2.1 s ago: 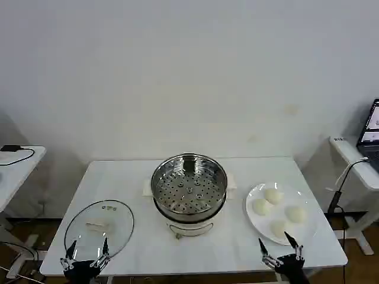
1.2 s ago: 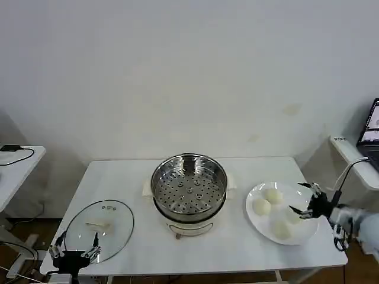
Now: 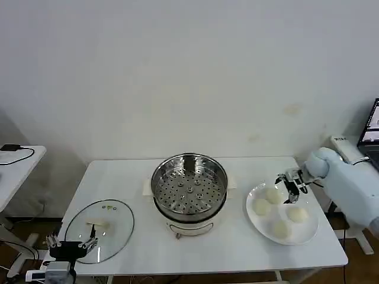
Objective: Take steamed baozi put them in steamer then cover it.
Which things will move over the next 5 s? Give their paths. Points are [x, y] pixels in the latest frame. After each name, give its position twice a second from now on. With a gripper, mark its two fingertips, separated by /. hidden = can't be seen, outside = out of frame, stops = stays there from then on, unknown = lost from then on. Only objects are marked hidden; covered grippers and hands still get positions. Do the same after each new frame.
white baozi: [274, 196] [274, 196] [274, 196] [267, 183] [255, 161] [244, 139] [201, 152] [187, 165] [185, 170] stops
robot's left gripper: [66, 219]/[94, 220] [67, 219]/[95, 221] [67, 219]/[96, 221] [70, 219]/[98, 221] [73, 219]/[101, 222] [72, 218]/[100, 221] [67, 219]/[95, 222] [66, 221]/[94, 223] [66, 222]/[94, 224] [67, 222]/[95, 224] [74, 220]/[102, 223]
robot's right gripper: [280, 204]/[273, 188] [278, 204]/[271, 189] [276, 203]/[271, 192] [277, 200]/[272, 189] [276, 174]/[271, 164] [243, 146]/[236, 135] [204, 160]/[194, 152] [192, 171]/[181, 165] [192, 173]/[180, 169] [195, 173]/[178, 168] [209, 157]/[192, 148]

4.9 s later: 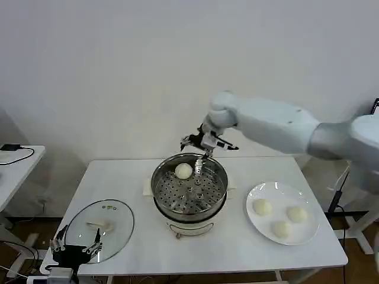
white baozi: [262, 206] [262, 206] [262, 206] [262, 206] [262, 206] [262, 206] [265, 202] [263, 186] [245, 162] [199, 159] [169, 179]
robot's left gripper: [72, 221]/[100, 223] [77, 218]/[104, 222] [74, 218]/[102, 221] [73, 219]/[101, 223] [72, 219]/[100, 223] [72, 219]/[100, 223] [73, 219]/[101, 222] [76, 215]/[104, 218] [75, 210]/[103, 213] [69, 203]/[98, 206] [68, 201]/[97, 204]
robot's right gripper: [202, 161]/[184, 152] [254, 163]/[239, 149] [276, 198]/[265, 180] [272, 215]/[264, 198] [264, 218]/[257, 201] [264, 216]/[258, 201] [265, 213]/[260, 199] [270, 196]/[266, 182] [246, 166]/[242, 150] [194, 168]/[191, 153] [169, 188]/[166, 173]

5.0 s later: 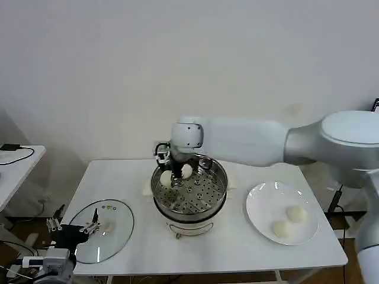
white baozi: [169, 179] [167, 183] [167, 186] stops
robot's left gripper: [68, 201]/[97, 204] [69, 201]/[98, 204] [69, 201]/[98, 204] [71, 201]/[99, 204] [75, 201]/[103, 205] [77, 203]/[105, 207] [75, 205]/[103, 210] stops
robot's right gripper: [169, 188]/[166, 173] [167, 192]/[165, 178] [167, 196]/[164, 178] [172, 193]/[169, 174] [214, 180]/[210, 161] [270, 190]/[264, 170] [291, 223]/[283, 203] [293, 241]/[284, 221] [288, 240]/[281, 221] [282, 237]/[276, 222] [281, 236]/[277, 222]

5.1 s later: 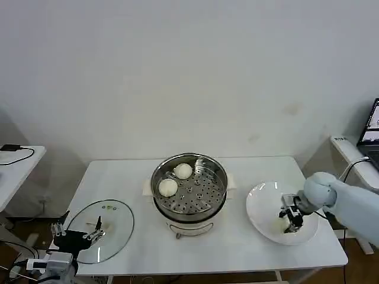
white baozi: [283, 224] [280, 191] [246, 160] [208, 173] [193, 193] [192, 199] [193, 200] stops
robot's left gripper: [73, 207]/[101, 211] [74, 205]/[102, 209] [70, 205]/[98, 209] [63, 204]/[91, 208] [59, 205]/[88, 208] [59, 205]/[88, 208] [60, 205]/[89, 208] [61, 204]/[89, 207] [66, 199]/[94, 203] [73, 195]/[100, 200] [72, 196]/[99, 202]
robot's right gripper: [282, 234]/[277, 220] [279, 200]/[275, 186] [247, 169]/[241, 155] [205, 182]/[195, 170] [197, 201]/[185, 192] [198, 207]/[185, 199] [203, 211]/[184, 200] [203, 204]/[185, 194] [214, 182]/[199, 167] [271, 185]/[261, 167] [301, 211]/[294, 192]

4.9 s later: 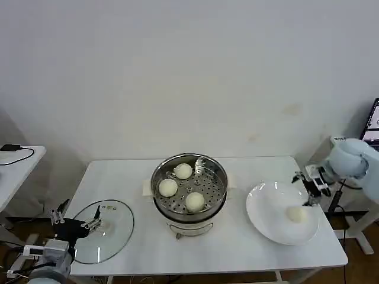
white baozi: [297, 214] [297, 214] [297, 214] [298, 214] [298, 210] [283, 189] [246, 163] [208, 165] [202, 176] [204, 182] [205, 183]
robot's right gripper: [299, 206]/[291, 186] [306, 222]/[299, 204] [303, 224]/[297, 206] [298, 223]/[294, 210] [297, 220]/[294, 209] [291, 192]/[289, 180] [248, 167]/[245, 154] [204, 173]/[202, 160] [201, 184]/[200, 172] [204, 190]/[203, 177] [205, 192]/[204, 174]

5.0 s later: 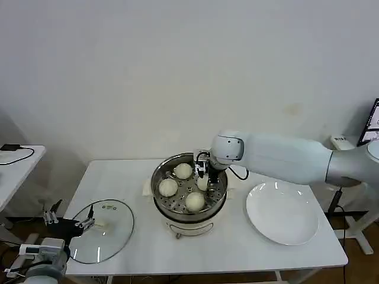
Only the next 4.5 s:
robot's left gripper: [65, 196]/[93, 201] [66, 195]/[93, 200] [68, 195]/[95, 199] [70, 193]/[96, 197] [73, 191]/[95, 200] [82, 201]/[93, 214] [91, 217]/[97, 230] [95, 217]/[99, 230] [97, 210]/[100, 223] [101, 212]/[101, 212]
robot's right gripper: [205, 192]/[204, 174] [202, 180]/[201, 161] [194, 163]/[198, 142] [203, 139]/[218, 121] [276, 154]/[299, 147] [318, 187]/[345, 185] [327, 203]/[354, 203] [330, 209]/[358, 210] [330, 212]/[359, 214] [331, 213]/[359, 215]

